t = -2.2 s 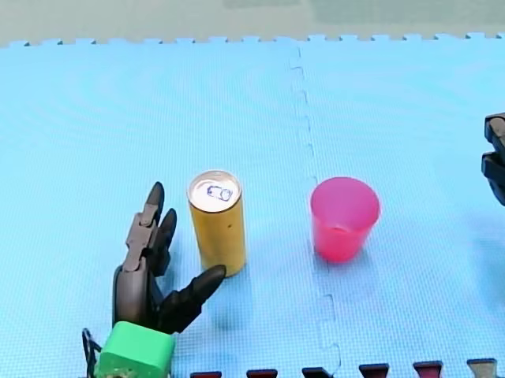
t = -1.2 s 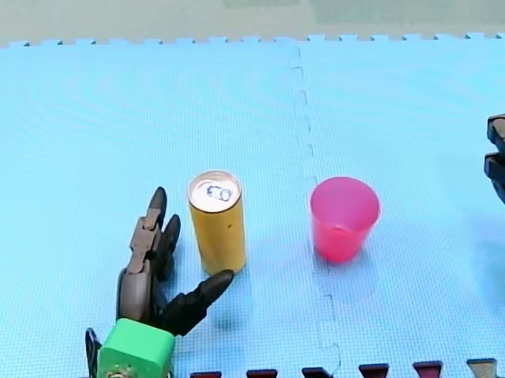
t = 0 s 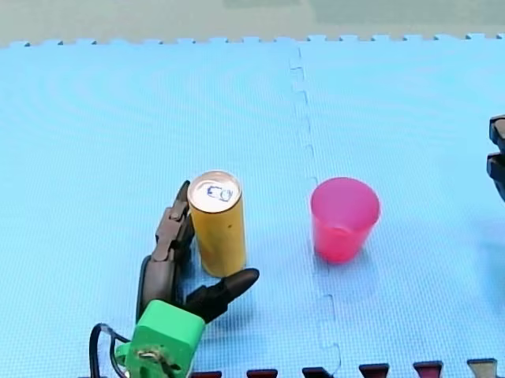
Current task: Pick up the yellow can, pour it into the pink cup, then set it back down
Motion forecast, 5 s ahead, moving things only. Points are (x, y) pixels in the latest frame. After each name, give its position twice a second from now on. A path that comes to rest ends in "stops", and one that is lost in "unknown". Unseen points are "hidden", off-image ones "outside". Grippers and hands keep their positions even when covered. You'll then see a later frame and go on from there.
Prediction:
yellow can: (218, 224) (220, 222) (220, 221) (216, 214) (215, 208) (214, 198) (220, 184) (230, 170) (241, 157) (259, 138) (274, 124)
robot's left hand: (225, 234) (234, 226) (232, 214) (227, 204) (231, 205) (230, 203) (236, 177) (237, 169) (254, 154) (269, 138) (282, 127)
robot's right hand: (481, 155) (481, 157) (480, 164) (478, 166) (477, 167) (477, 168) (471, 170) (467, 169) (462, 169) (453, 167) (451, 162)

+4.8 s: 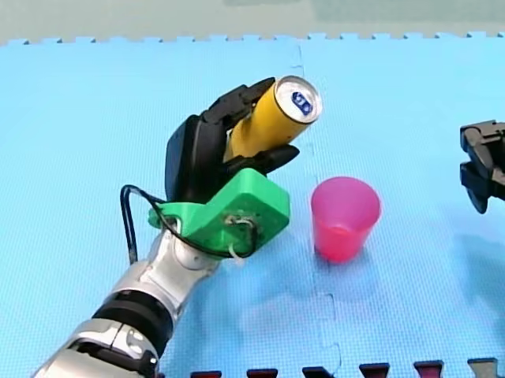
yellow can: (272, 125) (276, 123) (278, 130) (273, 132) (270, 132) (270, 129) (273, 128) (270, 121) (258, 131) (247, 144) (235, 156)
robot's left hand: (278, 127) (281, 125) (277, 131) (271, 132) (265, 138) (267, 135) (269, 134) (269, 124) (263, 133) (258, 144) (251, 154)
robot's right hand: (451, 163) (450, 162) (447, 164) (446, 168) (445, 171) (445, 171) (447, 170) (448, 169) (454, 170) (456, 167) (457, 165)

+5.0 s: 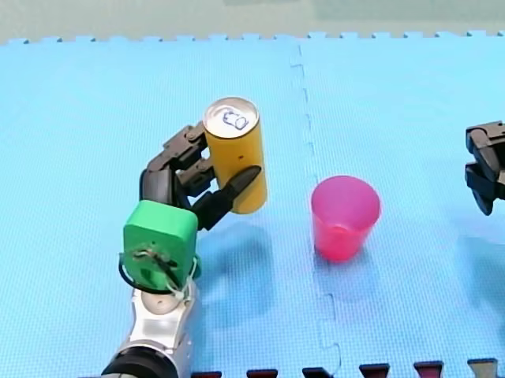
yellow can: (237, 155) (213, 173) (200, 208) stops
robot's left hand: (252, 154) (231, 170) (210, 205) (210, 213) (216, 210) (203, 202) (196, 209) (190, 207) (174, 219) (174, 222) (180, 221)
robot's right hand: (457, 165) (457, 163) (461, 163) (474, 164) (482, 166) (486, 166) (481, 167) (478, 166) stops

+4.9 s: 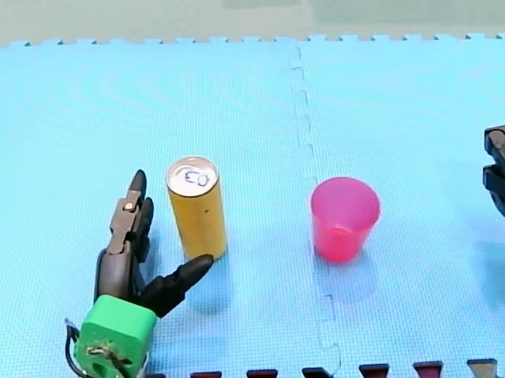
robot's left hand: (178, 221) (184, 220) (183, 219) (184, 213) (186, 211) (183, 211) (185, 211) (187, 212) (186, 212) (187, 209) (187, 207)
robot's right hand: (476, 166) (476, 167) (474, 168) (476, 166) (453, 166) (443, 158) (432, 158) (438, 155) stops

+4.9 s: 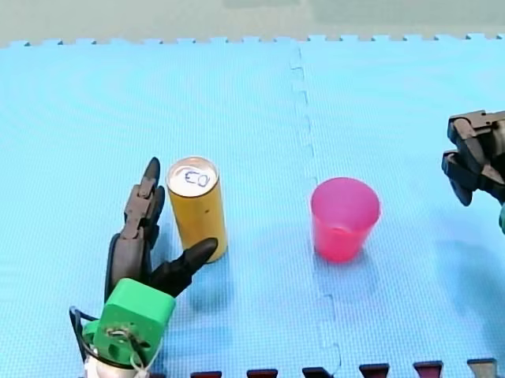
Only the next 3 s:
robot's left hand: (187, 207) (186, 204) (184, 204) (179, 209) (178, 211) (175, 210) (175, 207)

